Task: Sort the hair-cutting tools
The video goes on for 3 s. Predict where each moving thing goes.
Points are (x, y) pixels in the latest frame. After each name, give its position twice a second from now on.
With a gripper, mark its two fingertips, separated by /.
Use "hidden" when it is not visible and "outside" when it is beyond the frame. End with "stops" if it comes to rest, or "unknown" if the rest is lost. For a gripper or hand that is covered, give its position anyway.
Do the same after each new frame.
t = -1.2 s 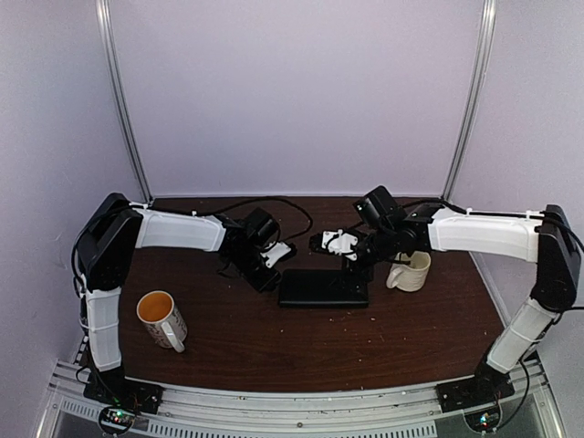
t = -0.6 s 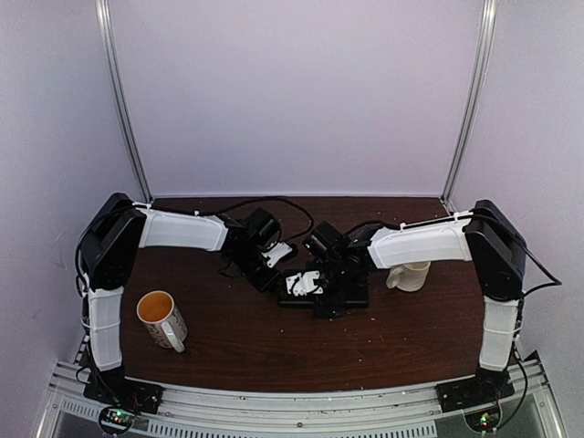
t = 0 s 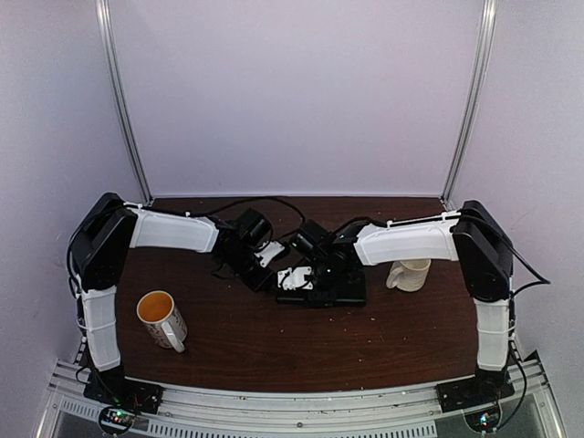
robot's left gripper: (270, 290)/(270, 290) (270, 307)/(271, 307) (261, 307)/(261, 307) (270, 314)/(271, 314) (271, 317)/(276, 319) (250, 281)/(262, 288) (210, 250)/(229, 262)
robot's right gripper: (311, 303)/(310, 282) (308, 302)/(311, 281) (302, 299)/(307, 279) (305, 299)/(311, 279) (314, 299)/(322, 272) (348, 274)/(362, 236) (402, 232)/(430, 208)

